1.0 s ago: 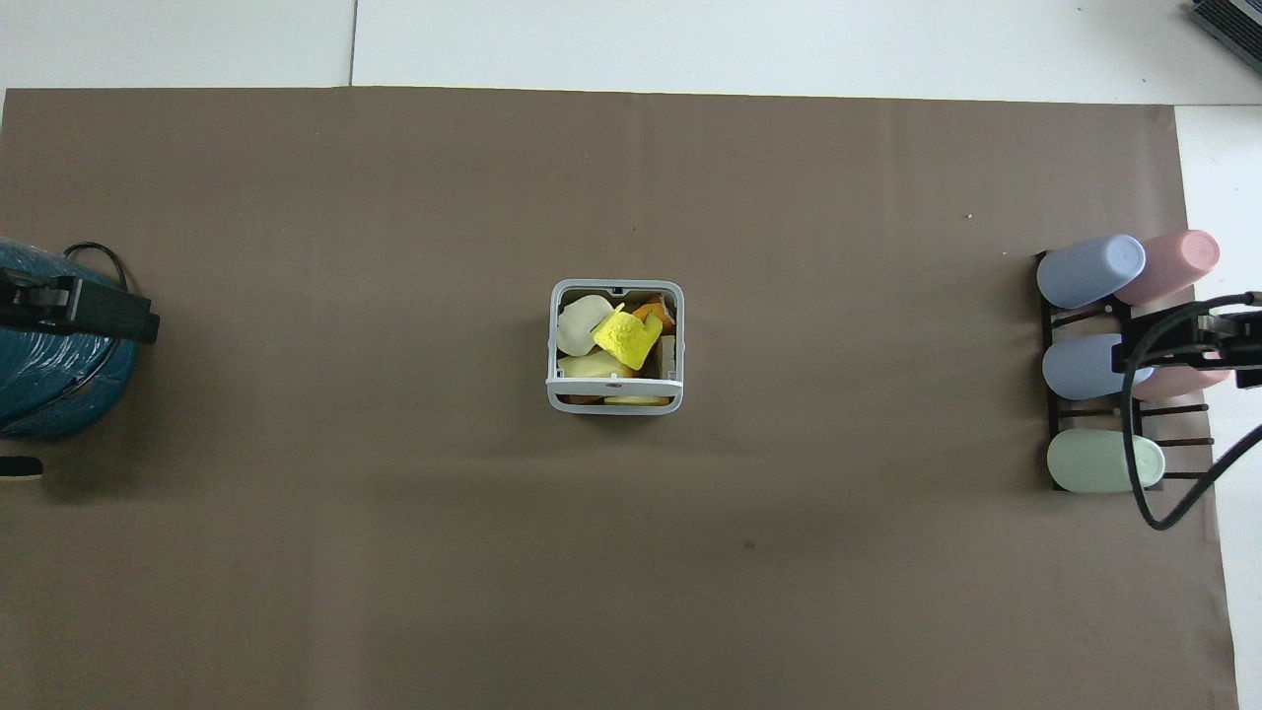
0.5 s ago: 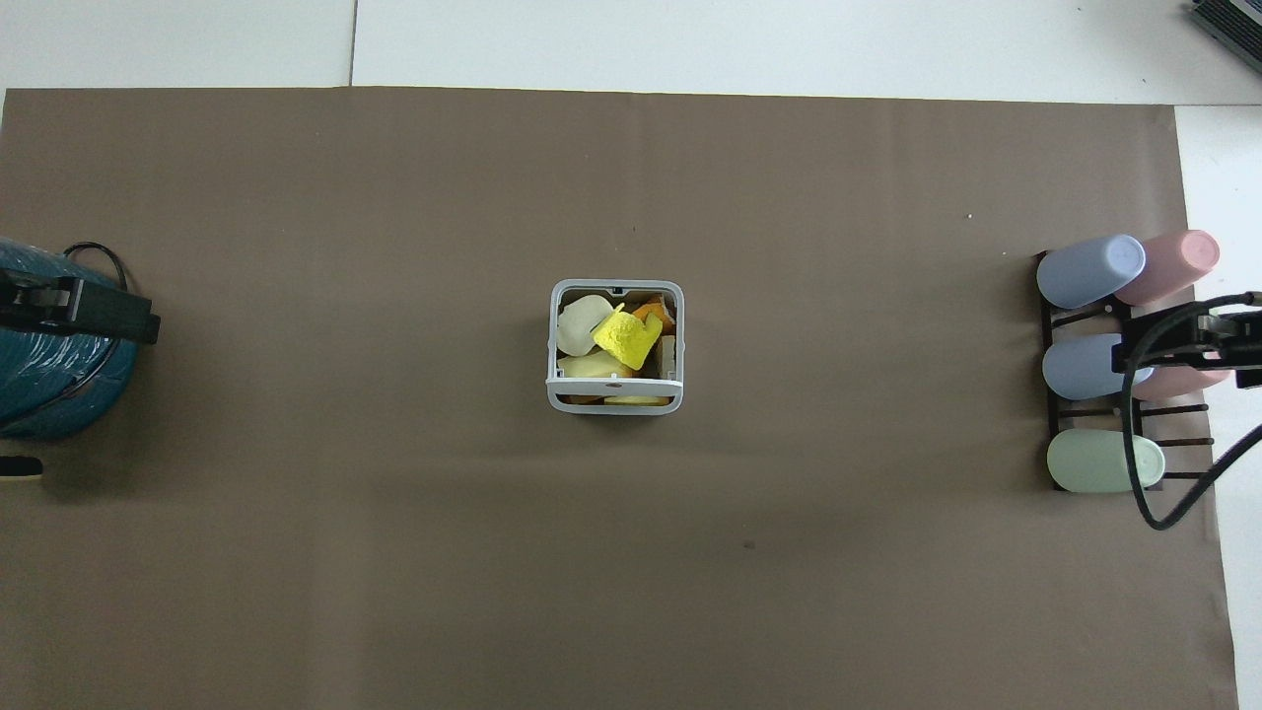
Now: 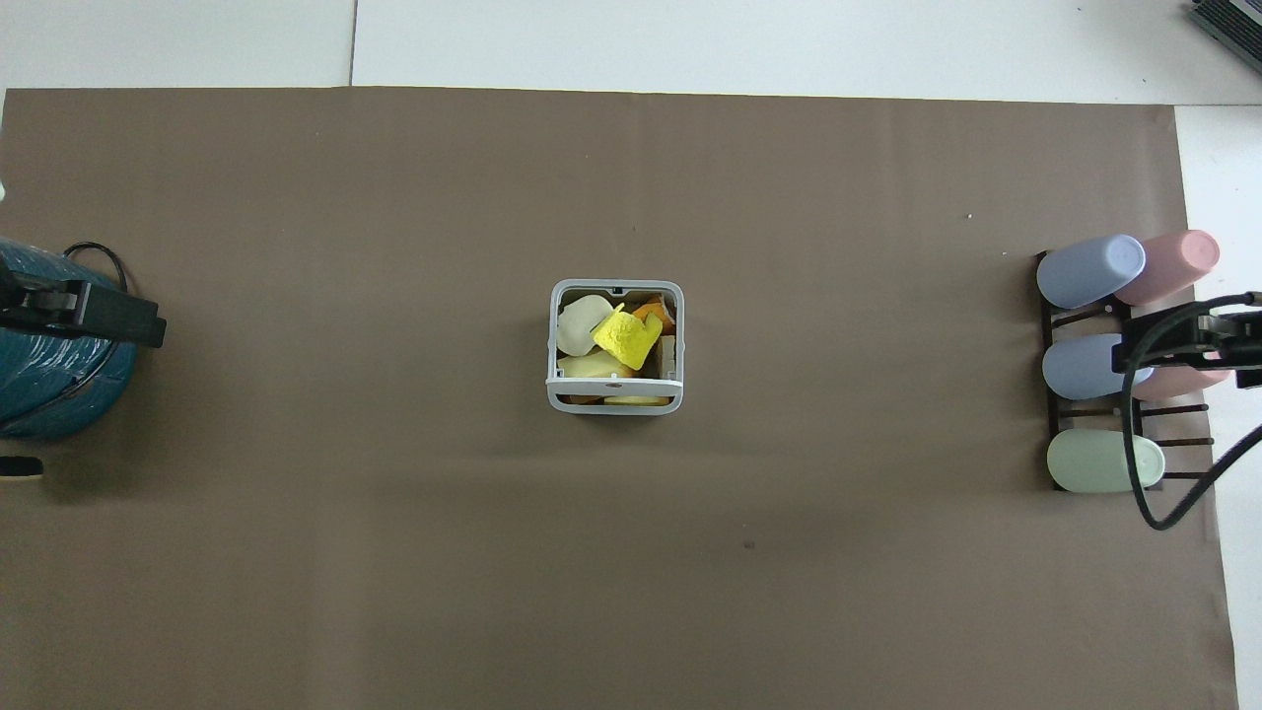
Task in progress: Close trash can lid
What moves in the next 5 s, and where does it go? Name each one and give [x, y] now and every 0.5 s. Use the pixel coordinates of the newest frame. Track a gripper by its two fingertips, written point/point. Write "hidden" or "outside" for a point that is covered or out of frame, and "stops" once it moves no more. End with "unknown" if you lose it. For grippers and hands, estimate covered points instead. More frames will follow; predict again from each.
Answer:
white trash can lid: [615, 389] [615, 389] [615, 389] [615, 389] hidden hidden [615, 361] [615, 345] stops
robot's left gripper: [151, 331]/[32, 320] [241, 326]/[126, 303] [435, 345]/[371, 322] [555, 379]/[545, 376] [607, 416]/[606, 416] [618, 384]/[616, 383] [614, 337]/[613, 337] [618, 308]/[617, 308] [618, 305]/[617, 305] [600, 330]/[599, 330] [528, 336]/[466, 327]

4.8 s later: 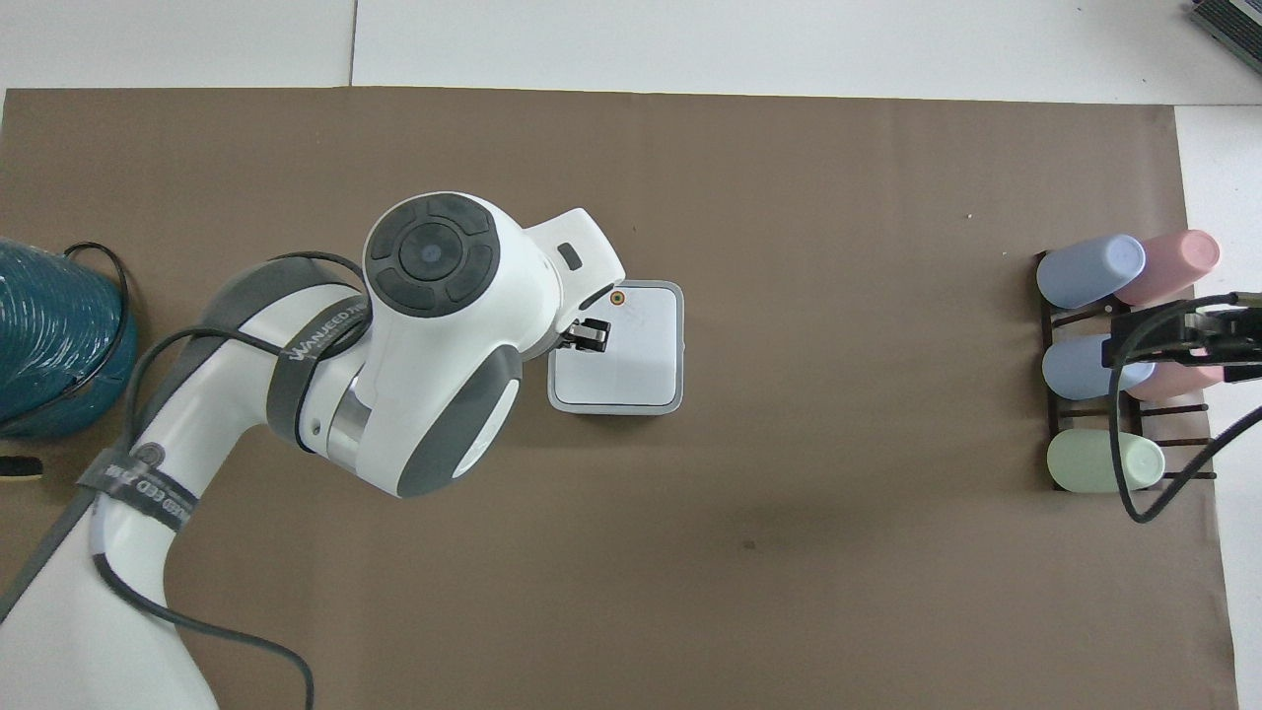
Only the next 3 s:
robot's left gripper: [562, 334]/[531, 328] [474, 333]/[386, 320] [335, 353]/[237, 339] [218, 339]/[111, 327] [165, 321]/[50, 311] [153, 328]/[36, 318] [154, 352]/[38, 341]

